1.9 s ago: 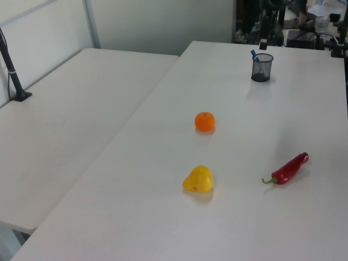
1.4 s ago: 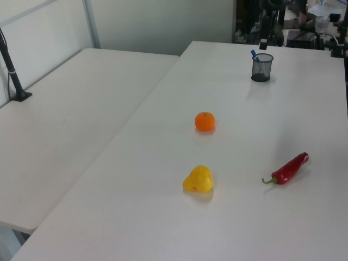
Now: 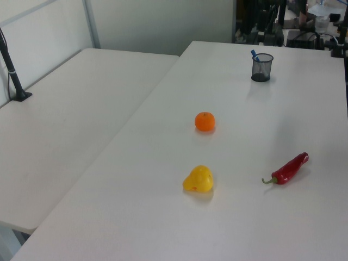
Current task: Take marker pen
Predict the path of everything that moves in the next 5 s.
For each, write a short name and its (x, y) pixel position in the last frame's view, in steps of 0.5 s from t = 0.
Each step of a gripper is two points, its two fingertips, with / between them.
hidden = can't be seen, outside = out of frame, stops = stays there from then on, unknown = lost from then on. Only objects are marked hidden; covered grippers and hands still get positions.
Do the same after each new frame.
blue and white marker pen: (259, 65) (259, 65) (259, 65) (259, 65) (259, 65) (259, 65) (259, 65) (260, 61) (262, 42) (265, 31) (263, 41)
gripper: (267, 34)/(260, 42) (273, 23)/(264, 31) (270, 19)/(259, 28) (260, 27)/(249, 34) (256, 38)/(248, 42) (255, 45)/(248, 50) (256, 50)/(249, 55) (254, 52)/(252, 54) (256, 30)/(254, 31) (260, 12)/(257, 13) (254, 23)/(252, 24)

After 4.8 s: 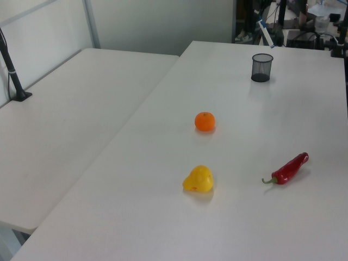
blue and white marker pen: (265, 33) (260, 54) (254, 93) (242, 123) (238, 135) (238, 138) (236, 141) stops
gripper: (257, 17)/(255, 18) (247, 40)/(245, 41) (243, 83)/(241, 85) (228, 111)/(226, 113) (223, 125)/(222, 127) (225, 121)/(220, 129) (225, 106)/(219, 118) (247, 71)/(240, 81) (277, 44)/(269, 53) (281, 37)/(272, 47) (271, 35)/(264, 44)

